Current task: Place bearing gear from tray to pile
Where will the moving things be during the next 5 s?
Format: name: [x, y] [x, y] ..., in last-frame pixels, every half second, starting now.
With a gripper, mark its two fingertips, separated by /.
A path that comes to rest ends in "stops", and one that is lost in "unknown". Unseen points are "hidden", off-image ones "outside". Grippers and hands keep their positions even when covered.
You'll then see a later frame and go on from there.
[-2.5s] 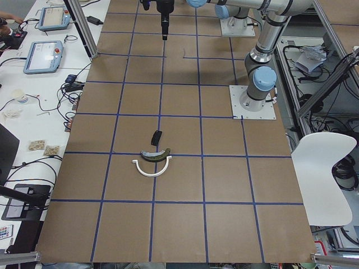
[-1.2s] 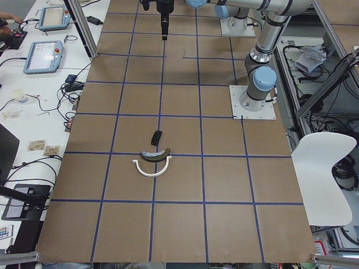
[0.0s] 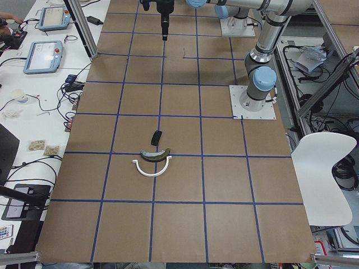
robot's left gripper: [165, 41]/[165, 29] [165, 40]/[165, 29] [165, 40]/[165, 29] [165, 40]/[165, 29] [165, 40]/[165, 29] [165, 40]/[165, 29] [167, 39]/[167, 27] [169, 39]/[169, 27] [159, 46]/[160, 34] [161, 47]/[161, 37] [165, 51]/[164, 42]
robot's right gripper: outside outside outside outside [165, 16]/[165, 14] [166, 39]/[167, 37] [167, 52]/[168, 50] [162, 46]/[165, 41] [159, 14]/[159, 8] outside outside

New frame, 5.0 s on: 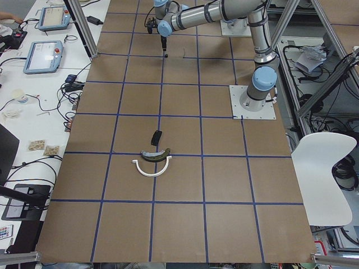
small black bearing gear: [166, 55] [166, 55] [166, 55] [165, 56] [163, 58] [163, 67] [167, 90] [170, 113] [173, 130] [175, 131] [176, 132]
robot's left gripper: [165, 51]/[164, 42] [165, 55]/[164, 47] [168, 60]/[167, 52] [167, 61]/[167, 55] [166, 59]/[166, 56] [161, 68]/[161, 65] [165, 100]/[165, 96] [173, 124]/[173, 120] [175, 132]/[175, 127] [170, 134]/[170, 124] [165, 124]/[165, 111]
robot's right gripper: outside outside outside outside outside outside outside outside outside outside [157, 15]/[157, 14]

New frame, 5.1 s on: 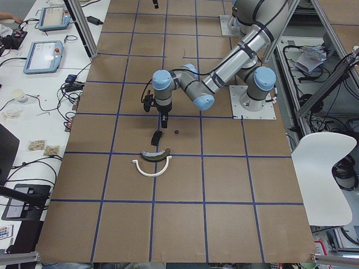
small black bearing gear: hidden hidden hidden [163, 57] [163, 57] [163, 57] [163, 57] [163, 57] [163, 57] [158, 71] [153, 84]
robot's left gripper: [164, 119]/[164, 106] [162, 100]/[162, 87] [163, 84]/[162, 71] [166, 71]/[164, 60] [166, 58]/[164, 48] [162, 57]/[160, 49] [162, 62]/[161, 54] [162, 62]/[161, 57] [162, 62]/[162, 59] [158, 64]/[158, 61] [153, 84]/[154, 81]
robot's right gripper: [157, 23]/[157, 21] [161, 52]/[162, 50] [160, 54]/[162, 50] [156, 16]/[159, 9] outside outside outside outside stops

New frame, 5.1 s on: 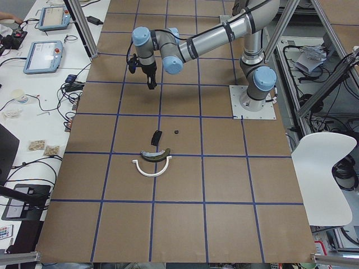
small black bearing gear: [152, 87] [159, 104] [167, 122] [171, 130] [172, 129] stops
robot's left gripper: [155, 91]/[155, 87] [166, 119]/[166, 114] [170, 129]/[170, 125] [172, 129]/[172, 125] [167, 122]/[168, 111] [162, 75]/[162, 63] [164, 38]/[165, 25] [167, 37]/[167, 26] [170, 40]/[170, 29] stops

